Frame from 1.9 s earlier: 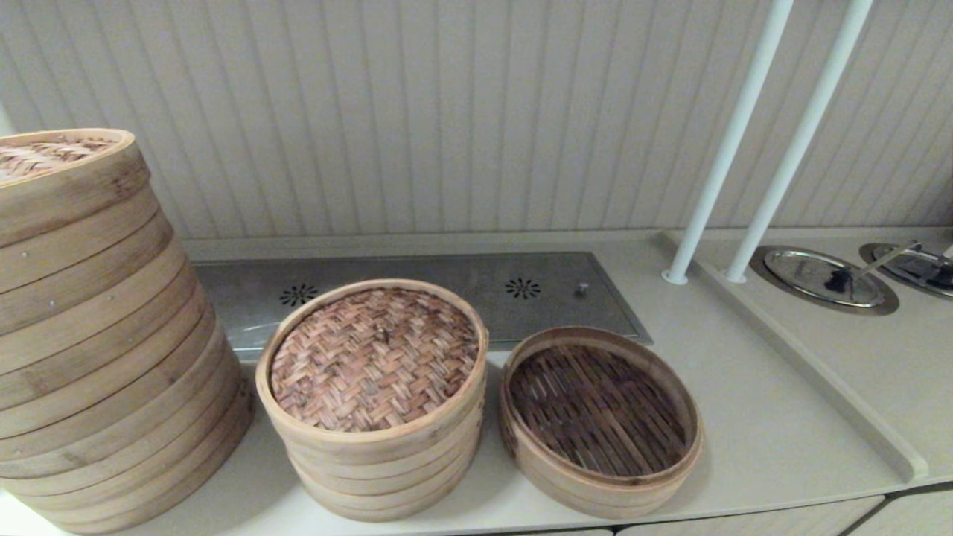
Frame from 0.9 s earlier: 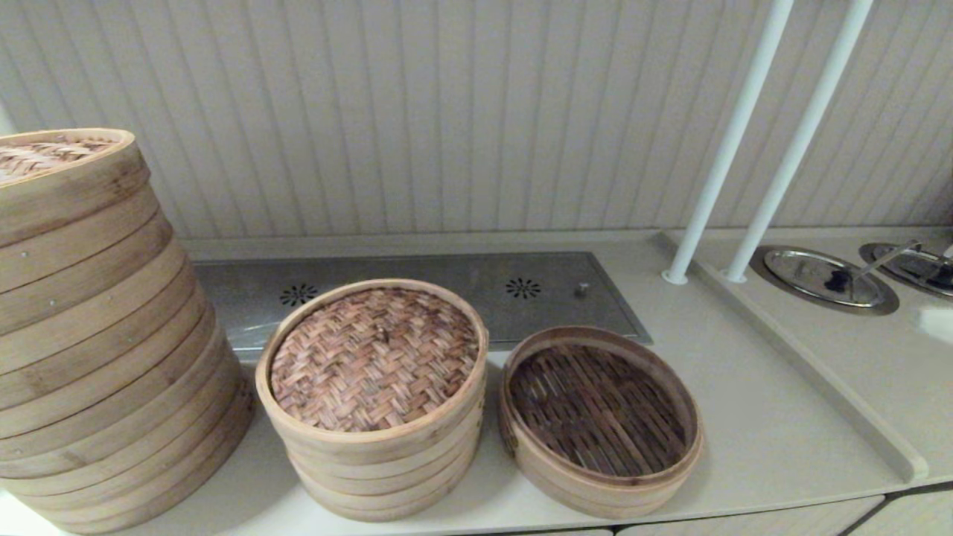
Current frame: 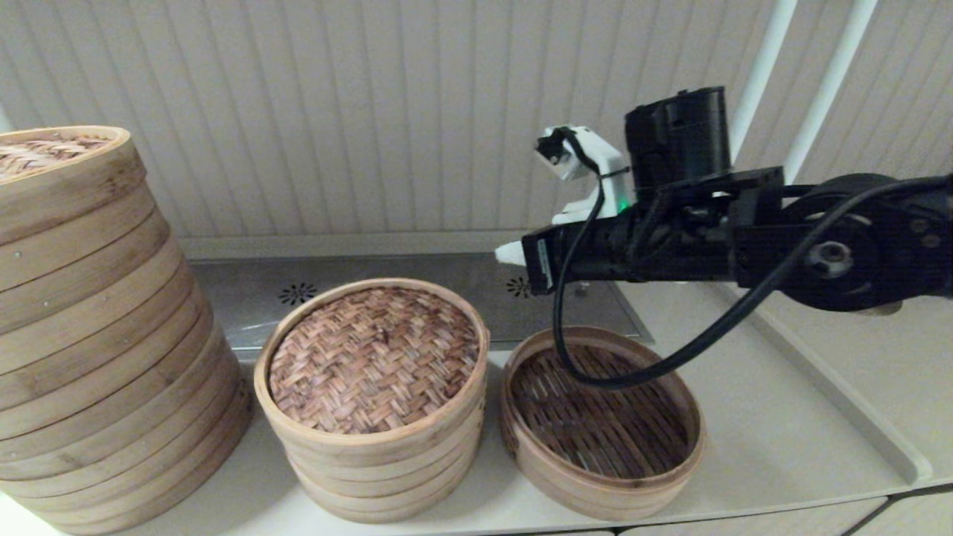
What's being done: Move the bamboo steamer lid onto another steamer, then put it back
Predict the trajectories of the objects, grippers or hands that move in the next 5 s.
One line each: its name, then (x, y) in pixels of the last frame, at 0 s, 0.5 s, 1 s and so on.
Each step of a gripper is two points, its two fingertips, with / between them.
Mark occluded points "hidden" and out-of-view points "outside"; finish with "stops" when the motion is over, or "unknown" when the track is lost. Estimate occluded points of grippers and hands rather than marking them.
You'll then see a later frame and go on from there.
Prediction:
robot's right gripper: (497, 253)/(499, 252) (428, 276)/(436, 272) (379, 300)/(419, 278) (363, 319)/(415, 288) (362, 327)/(418, 293) (367, 330)/(397, 311) (379, 328)/(381, 326) (377, 308)/(379, 306) (378, 317)/(386, 311) (362, 333)/(403, 306) (353, 341)/(407, 306)

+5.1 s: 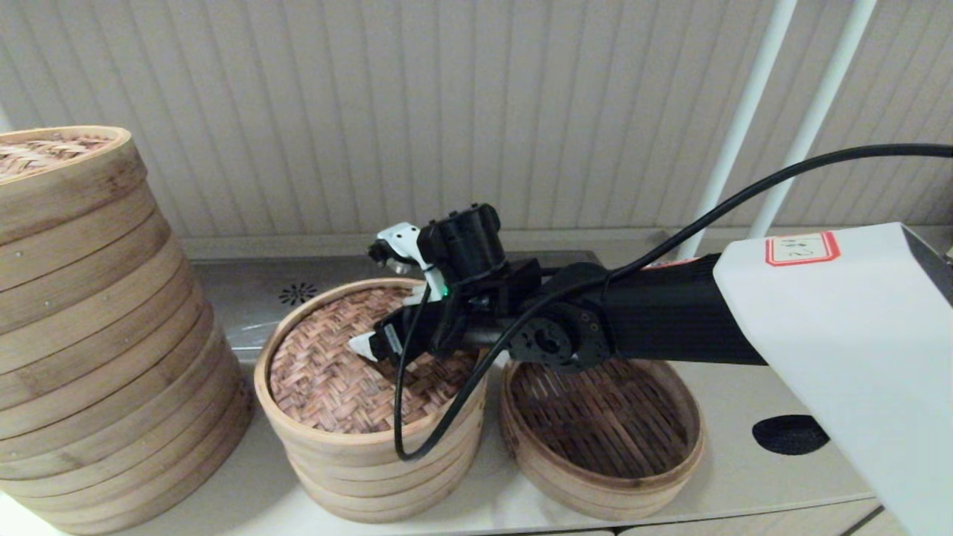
woven bamboo steamer lid: (372, 368) (372, 368) (372, 368) (375, 360) (380, 342) (405, 316) (473, 287) (563, 287) (611, 310) (619, 335) (614, 360)
robot's right gripper: (353, 341)/(407, 306) (373, 333)/(376, 331) (372, 334)/(375, 332) (373, 318)/(377, 316) (373, 300)/(376, 298) (403, 271)/(406, 269) (468, 245)/(472, 244) (553, 248)/(556, 247) (602, 271)/(606, 270) (607, 297)/(610, 297) (602, 323)/(605, 322)

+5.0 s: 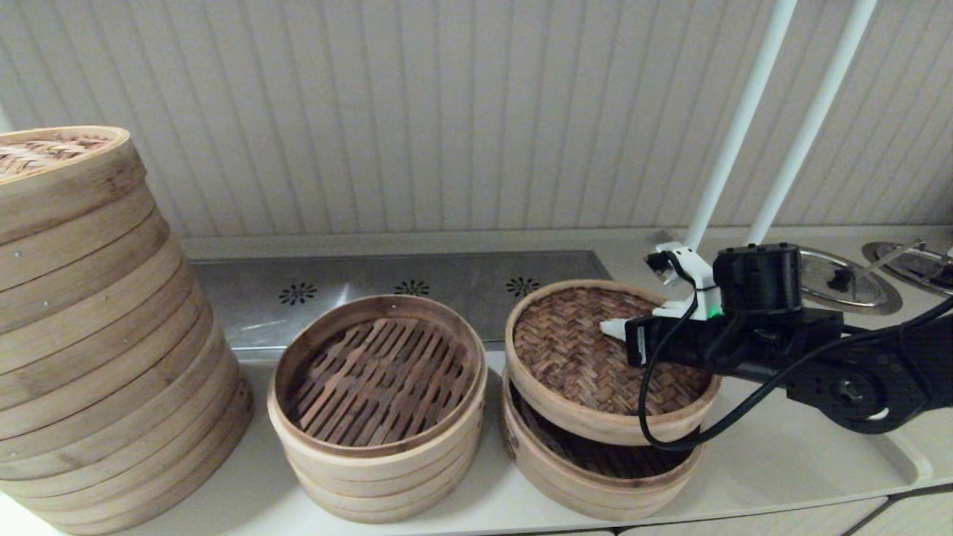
woven bamboo steamer lid: (614, 360) (609, 376) (612, 391) stops
robot's right gripper: (602, 323)/(605, 322) (599, 337)/(602, 336) (603, 352)/(606, 351) (602, 357)/(604, 356) (599, 363)/(603, 361) (589, 354)/(622, 343) (622, 332)/(672, 315) (766, 347)/(788, 339) outside outside outside

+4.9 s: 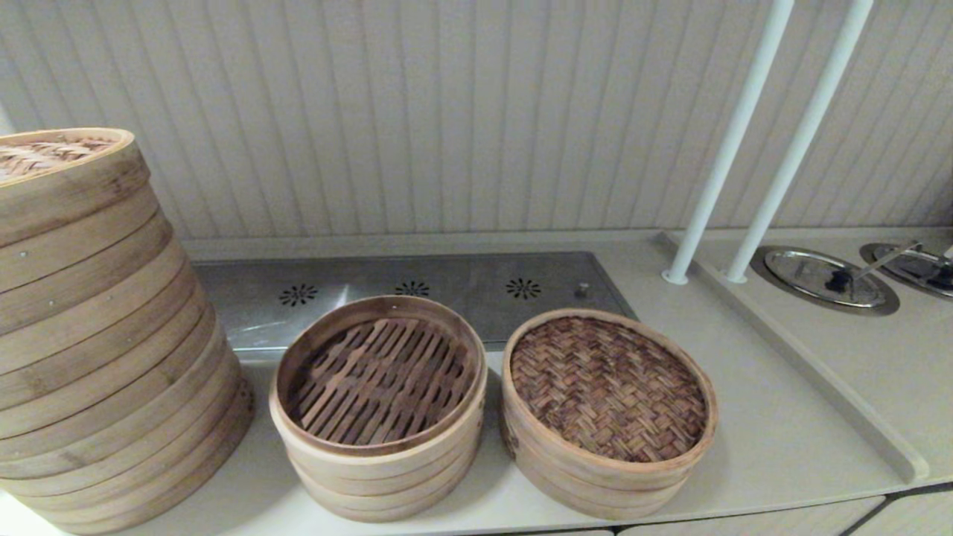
robot's right gripper: outside outside outside outside outside outside outside outside (857, 343)/(860, 342) (670, 315)/(672, 314) (611, 318)/(614, 317)

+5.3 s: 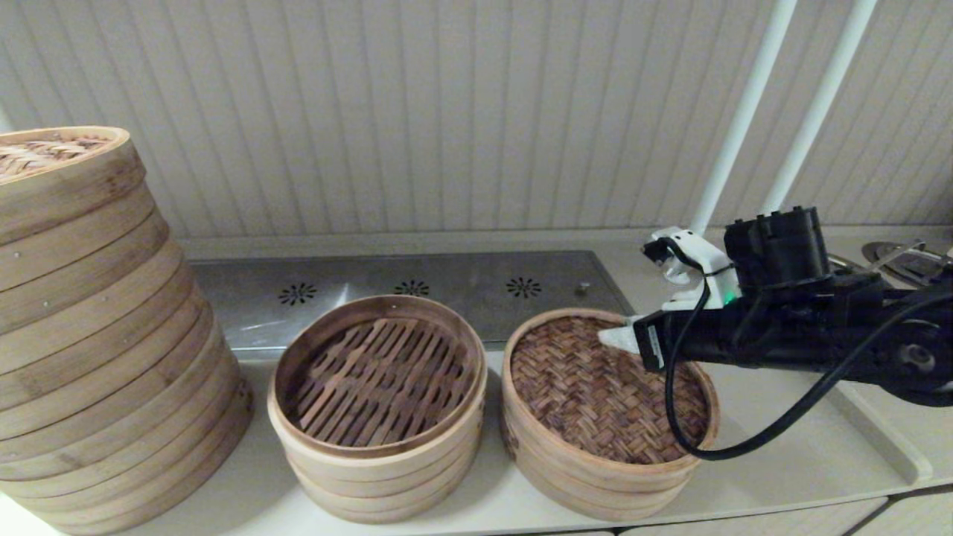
woven bamboo steamer lid: (609, 398) (609, 398) (609, 398) (609, 398) (609, 398) (610, 396) (612, 395) (613, 384) (615, 374) (618, 356) (611, 336)
robot's right gripper: (598, 335)/(624, 323) (586, 353)/(631, 332) (577, 371)/(627, 348) (573, 377)/(624, 353) (586, 368)/(610, 357) (596, 365)/(599, 363) (598, 353)/(601, 352) (600, 341)/(603, 340) (602, 331)/(606, 329) (602, 315)/(606, 313) (600, 289)/(603, 288)

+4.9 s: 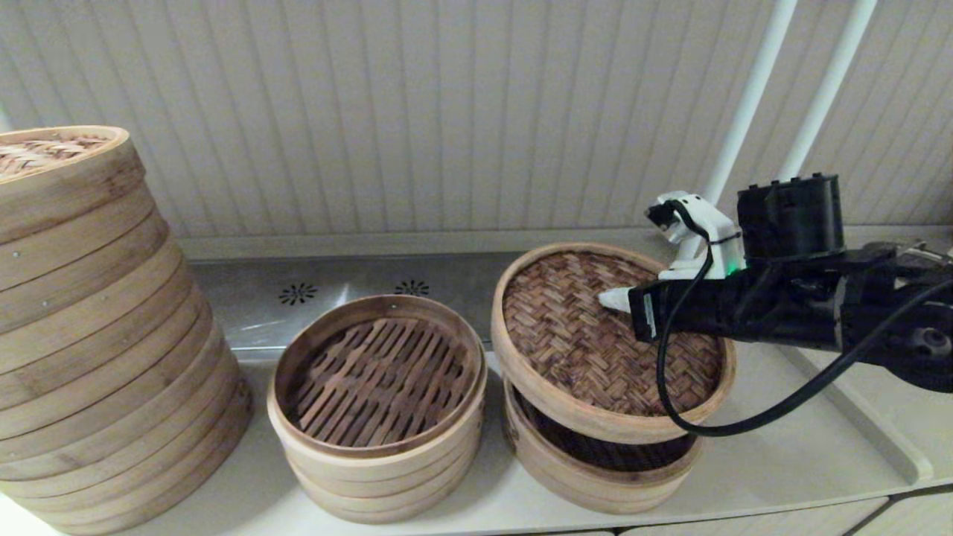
woven bamboo steamer lid: (614, 341) (583, 310) (529, 294) (479, 293) (439, 304) (407, 319) (392, 336) (380, 349) (377, 359) (375, 366) (369, 369)
robot's right gripper: (600, 295)/(604, 294) (569, 264)/(572, 263) (517, 249)/(520, 248) (464, 239)/(468, 238) (429, 256)/(432, 254) (403, 272)/(406, 270) (388, 289)/(391, 287) (376, 305)/(380, 302) (373, 313)/(376, 311) (367, 322)/(370, 319) (360, 326)/(363, 323)

